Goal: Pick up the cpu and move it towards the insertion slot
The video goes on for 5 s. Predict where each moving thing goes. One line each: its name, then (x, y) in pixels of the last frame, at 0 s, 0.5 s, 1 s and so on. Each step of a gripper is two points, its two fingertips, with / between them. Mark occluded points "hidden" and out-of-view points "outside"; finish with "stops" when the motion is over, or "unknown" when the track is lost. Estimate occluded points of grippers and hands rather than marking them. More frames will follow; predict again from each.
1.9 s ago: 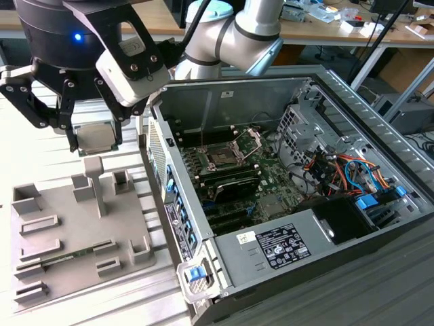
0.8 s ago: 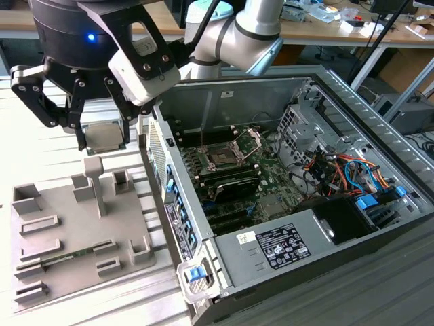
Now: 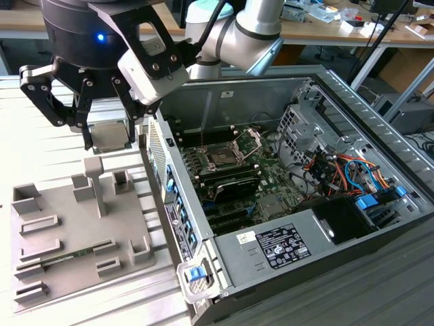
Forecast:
square silver CPU: (110, 137) (113, 136) (117, 136) (121, 135) (125, 135) (129, 134) (132, 134) (135, 133) (138, 133) (142, 133) (146, 132)
gripper: (127, 139)/(90, 146) (131, 139)/(94, 145) (134, 138)/(98, 145) (138, 138)/(102, 144) (142, 137)/(106, 143) (145, 137)/(110, 143) (148, 136)/(113, 142) (151, 136)/(116, 142) (154, 135)/(120, 141) (158, 135)/(124, 141) (161, 134)/(127, 140)

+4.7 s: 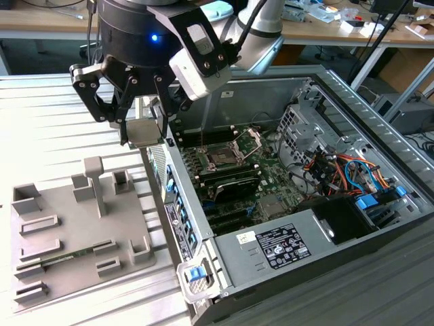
square silver CPU: (144, 132) (147, 132) (151, 131) (154, 131) (157, 130) (161, 130) (164, 130) (167, 129) (170, 129) (173, 129) (176, 128)
gripper: (159, 135)/(125, 141) (162, 134)/(128, 140) (165, 134)/(132, 140) (168, 133)/(136, 139) (171, 133)/(139, 139) (175, 132)/(143, 138) (178, 132)/(146, 138) (181, 132)/(150, 137) (184, 131)/(152, 137) (186, 131)/(155, 136) (189, 131)/(158, 136)

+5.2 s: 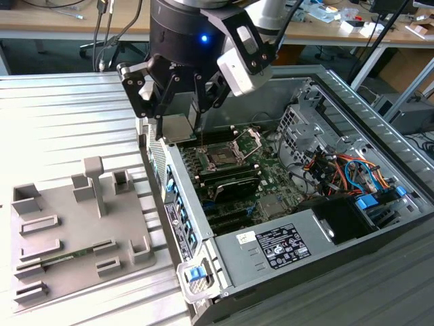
square silver CPU: (177, 128) (180, 128) (182, 128) (185, 127) (188, 127) (191, 127) (195, 126) (204, 125) (211, 125) (215, 124) (217, 124)
gripper: (189, 130)/(159, 136) (192, 130)/(162, 135) (195, 130)/(164, 135) (197, 129)/(167, 135) (200, 129)/(171, 134) (204, 128)/(175, 134) (206, 128)/(177, 133) (209, 128)/(180, 133) (223, 126)/(195, 131) (225, 125)/(198, 130) (227, 125)/(200, 130)

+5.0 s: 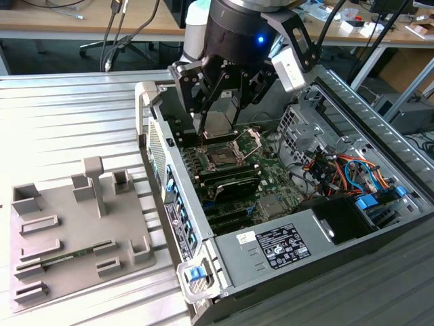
square silver CPU: (217, 124) (220, 123) (223, 123) (225, 123) (227, 123) (230, 122) (232, 122) (235, 122) (238, 122) (240, 121) (243, 121)
gripper: (227, 125)/(200, 130) (230, 125)/(203, 130) (233, 124)/(206, 129) (235, 124)/(209, 129) (238, 124)/(211, 128) (240, 123)/(214, 128) (242, 123)/(216, 128) (244, 123)/(219, 127) (246, 123)/(221, 127) (249, 122)/(223, 127) (251, 122)/(226, 126)

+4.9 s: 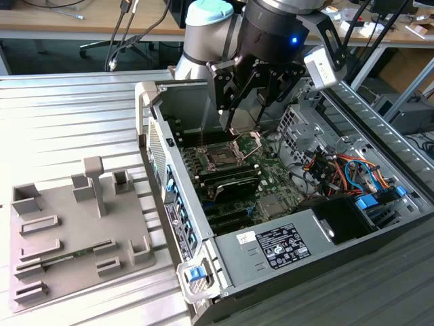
square silver CPU: (242, 121) (244, 121) (246, 121) (249, 120) (251, 120) (253, 120) (255, 120) (256, 120) (258, 120) stops
gripper: (250, 122)/(225, 127) (252, 122)/(228, 126) (254, 121)/(230, 126) (256, 121)/(232, 126) (260, 121)/(235, 125) (262, 120)/(237, 125) (263, 120)/(239, 125) (263, 120)/(240, 125) (264, 121)/(241, 125) stops

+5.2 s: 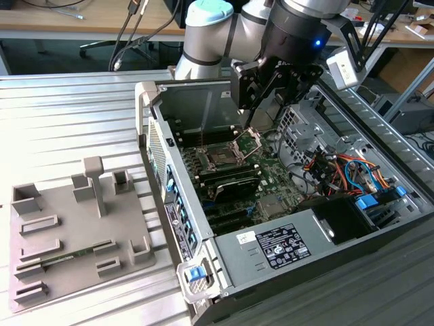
square silver CPU: (262, 120) (264, 120) (266, 119) (268, 119) (271, 119) (273, 119) (275, 118) (277, 118) (279, 118) stops
gripper: (268, 121)/(245, 125) (270, 121)/(247, 125) (273, 120)/(250, 125) (274, 120)/(252, 124) (277, 120)/(254, 124) (279, 120)/(257, 124) (281, 119)/(259, 123) (283, 119)/(261, 123) (285, 119)/(263, 123) (286, 119)/(265, 123) (288, 118)/(267, 122)

